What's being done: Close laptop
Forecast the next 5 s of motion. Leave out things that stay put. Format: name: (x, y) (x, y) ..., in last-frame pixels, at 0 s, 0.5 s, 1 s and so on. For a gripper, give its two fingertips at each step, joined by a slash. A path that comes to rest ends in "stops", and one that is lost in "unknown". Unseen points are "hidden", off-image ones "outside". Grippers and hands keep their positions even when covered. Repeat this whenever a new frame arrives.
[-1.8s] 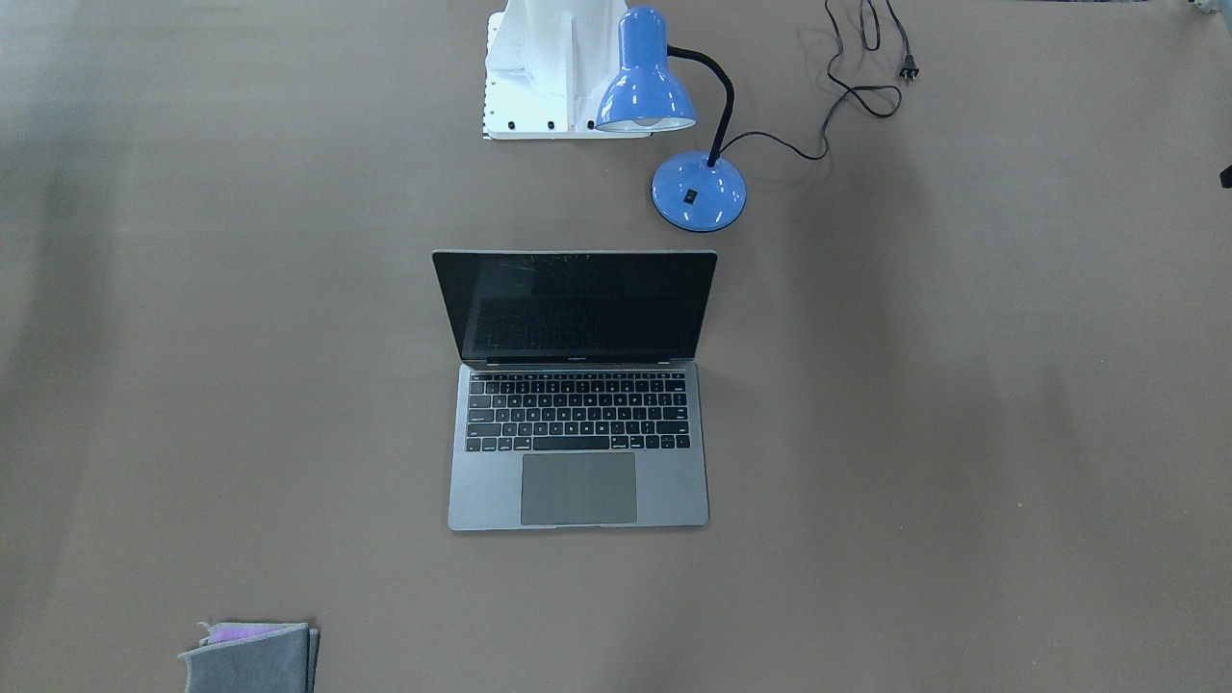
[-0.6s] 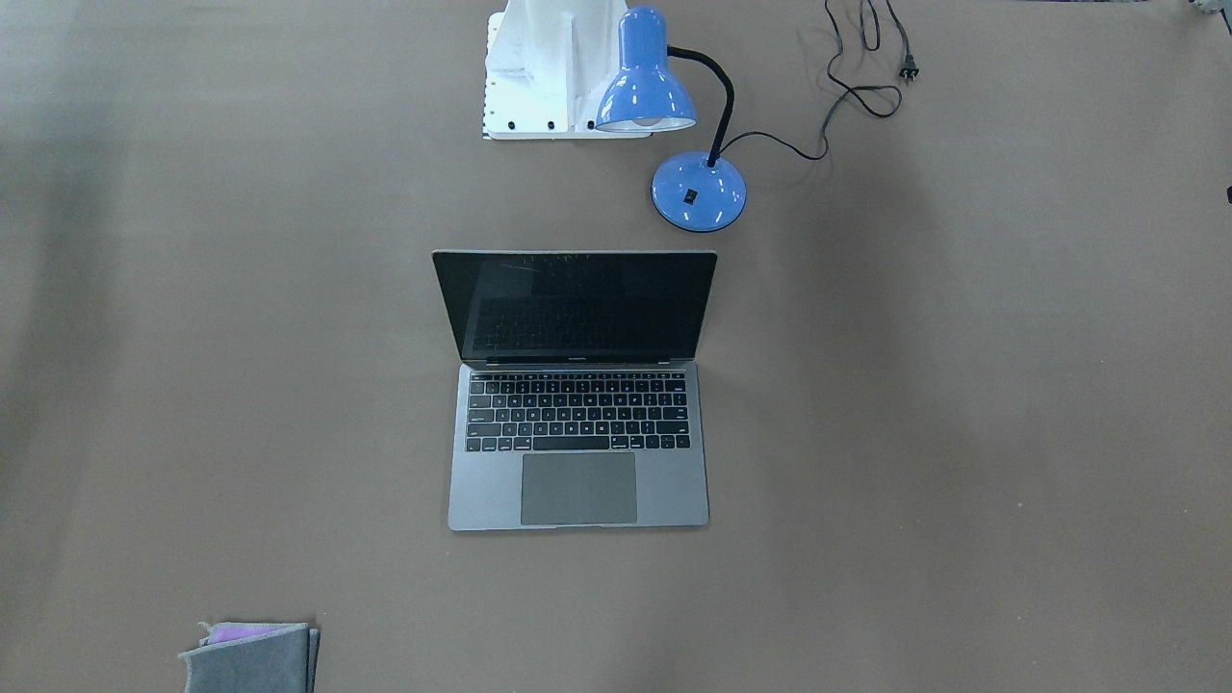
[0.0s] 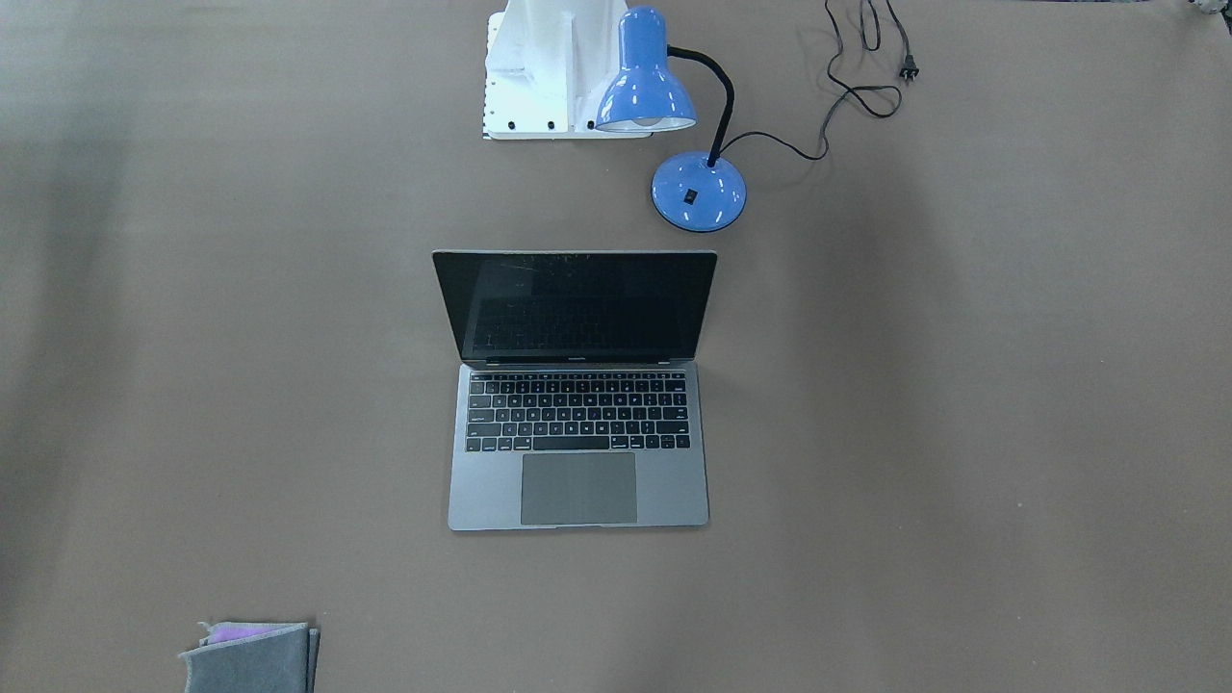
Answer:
robot's left gripper: outside outside (1203, 322)/(1127, 283) (997, 310)/(940, 269) (846, 273)/(809, 240) (748, 234)/(748, 234) (699, 218)/(699, 218) (681, 219)/(681, 219) (676, 222)/(676, 222) (674, 233)/(674, 233) (671, 257)/(671, 257)
robot's right gripper: outside outside (15, 258)/outside (143, 232)/(93, 260) (224, 208)/(205, 222) (283, 207)/(283, 207) (374, 208)/(374, 208) (436, 215)/(436, 215) (463, 226)/(463, 226) (459, 246)/(459, 246) (462, 260)/(462, 260)

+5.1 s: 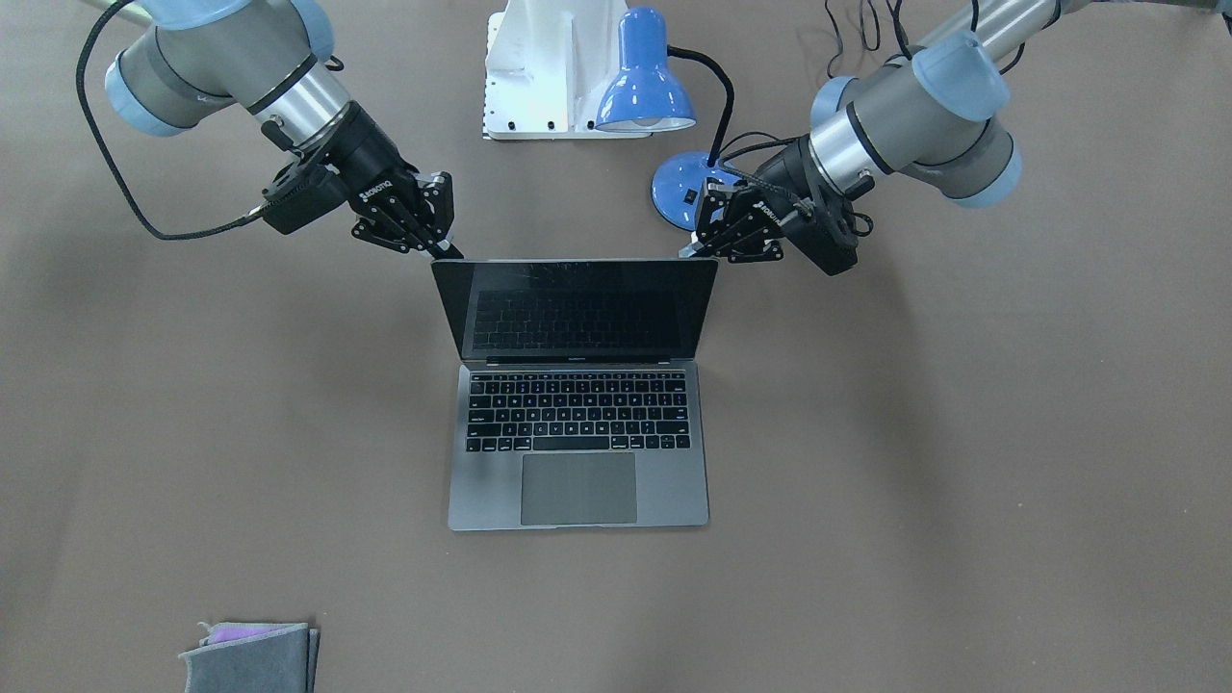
grey laptop: (578, 395) (578, 407) (578, 419) (578, 432) (578, 443) stops
robot's left gripper: (676, 265)/(676, 265) (689, 295)/(689, 295) (692, 332)/(692, 332) (691, 374)/(691, 374) (696, 423)/(696, 423) (716, 474)/(716, 474) (711, 478)/(711, 478) (696, 435)/(696, 435) (758, 401)/(747, 399) (972, 394)/(903, 376) (1191, 339)/(1108, 326)
robot's right gripper: (459, 265)/(459, 265) (456, 291)/(456, 291) (448, 328)/(448, 328) (451, 367)/(451, 367) (462, 416)/(462, 416) (451, 480)/(451, 480) (450, 497)/(450, 497) (416, 477)/(416, 477) (298, 462)/(298, 462) (159, 447)/(104, 452) outside

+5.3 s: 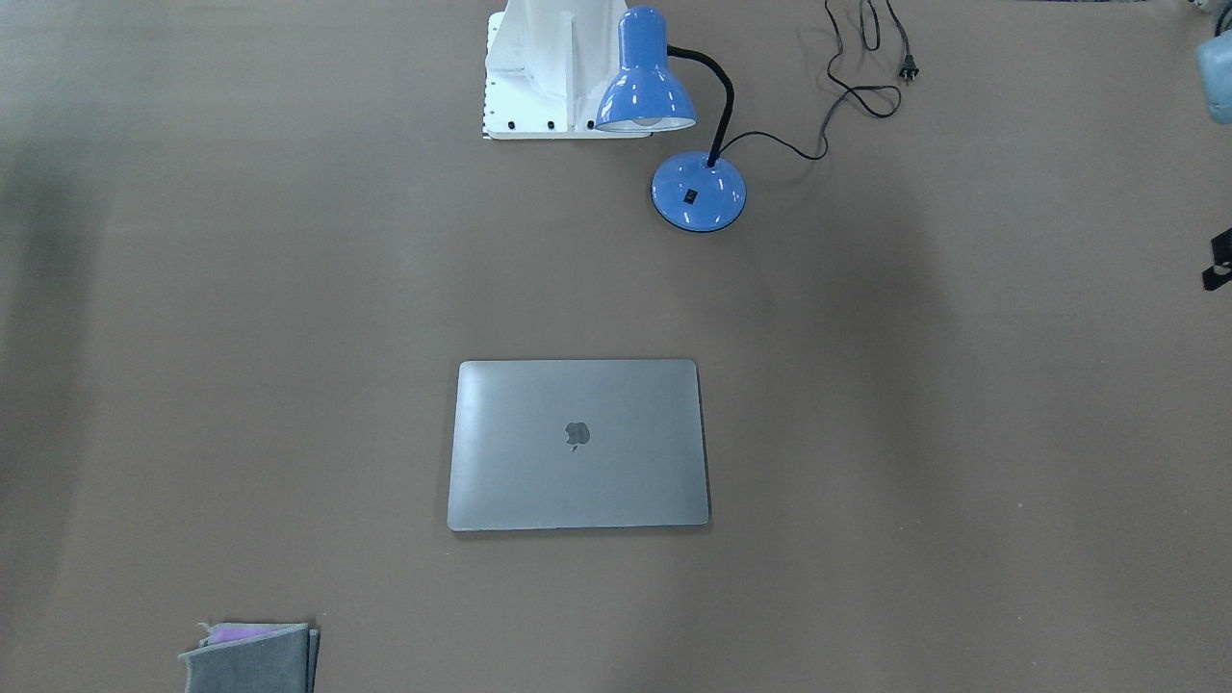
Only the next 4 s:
robot's left gripper: outside/(1199, 284) outside outside stops

